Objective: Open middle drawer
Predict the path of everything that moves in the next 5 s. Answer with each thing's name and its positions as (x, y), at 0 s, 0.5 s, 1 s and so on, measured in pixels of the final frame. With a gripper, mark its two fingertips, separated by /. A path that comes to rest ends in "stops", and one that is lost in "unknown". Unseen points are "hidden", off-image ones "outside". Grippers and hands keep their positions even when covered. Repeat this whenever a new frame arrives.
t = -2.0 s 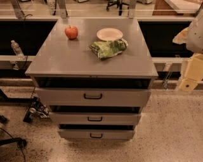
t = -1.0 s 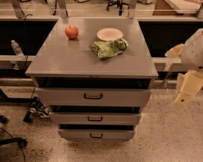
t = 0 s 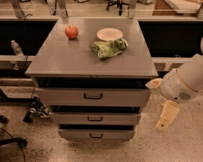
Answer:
robot gripper: (146, 85)/(159, 129) (141, 95)/(153, 137) (134, 103)/(144, 143) (128, 108)/(135, 147) (127, 109)/(133, 147) (123, 111)/(125, 145) (121, 112)/(120, 144) (120, 112)/(119, 143) (119, 110)/(117, 142) (118, 109)/(116, 140) (115, 109)/(113, 139)

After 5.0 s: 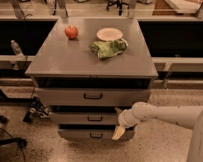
gray drawer with black handle: (95, 116) (95, 116) (95, 116) (95, 116) (95, 118) (95, 120) (95, 121) (95, 123) (95, 125) (95, 126) (95, 128)
robot gripper: (115, 109)/(113, 139) (115, 108)/(113, 138) (115, 109)/(112, 134) (114, 110)/(112, 128) (114, 113)/(112, 127) (113, 117)/(112, 128) (113, 120)/(112, 130) (114, 123)/(113, 133) (115, 126)/(114, 136) (115, 130)/(114, 140) (116, 133)/(115, 143)

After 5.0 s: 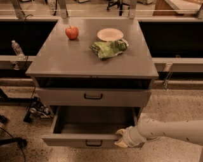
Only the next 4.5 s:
gray drawer with black handle: (95, 128) (95, 129) (95, 131) (94, 132) (94, 133) stops
robot gripper: (116, 133)/(115, 143) (116, 135)/(115, 146) (117, 138)/(116, 149) (117, 141)/(116, 152) (117, 143)/(116, 154) (118, 143)/(116, 156) (119, 144)/(115, 160) (124, 133)/(119, 161) (132, 126)/(124, 158) (137, 121)/(126, 155)

